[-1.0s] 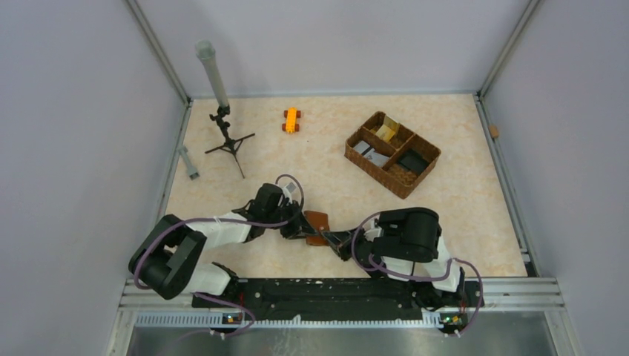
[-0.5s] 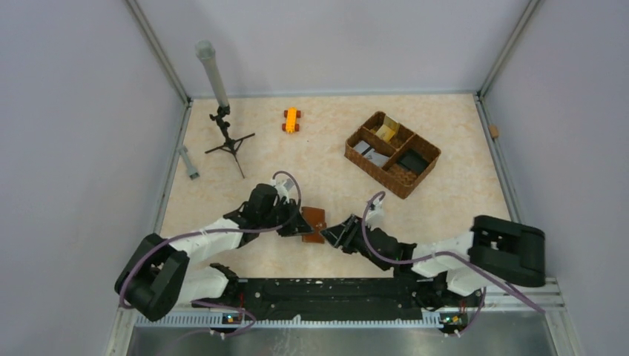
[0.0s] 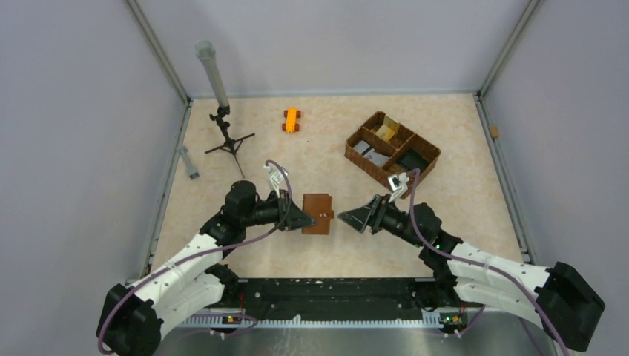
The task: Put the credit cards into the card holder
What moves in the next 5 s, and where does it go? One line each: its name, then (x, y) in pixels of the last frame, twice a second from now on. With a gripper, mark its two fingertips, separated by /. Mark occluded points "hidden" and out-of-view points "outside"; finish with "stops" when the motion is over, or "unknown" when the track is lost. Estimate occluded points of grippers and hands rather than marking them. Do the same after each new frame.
brown leather card holder: (316, 213) (315, 214) (314, 215) (313, 216) (310, 216) (306, 216) (304, 217) (301, 219) (305, 218) (307, 220) (305, 223)
robot's left gripper: (314, 220)/(315, 220) (315, 219)/(315, 220) (313, 222)/(314, 222) (312, 223)/(312, 223) (310, 222)/(311, 223) (306, 223)/(307, 223) (302, 225)/(303, 225) (303, 227)/(304, 227) (305, 227)/(306, 227) (294, 228)/(310, 226) (250, 204)/(274, 196)
robot's right gripper: (340, 213)/(349, 211) (330, 215)/(336, 212) (326, 216)/(329, 214) (322, 217)/(327, 215) (319, 216)/(324, 214) (312, 217)/(318, 215) (307, 219)/(312, 218) (306, 220)/(311, 219) (312, 219)/(321, 217) (358, 204)/(376, 204) (389, 197)/(411, 199)

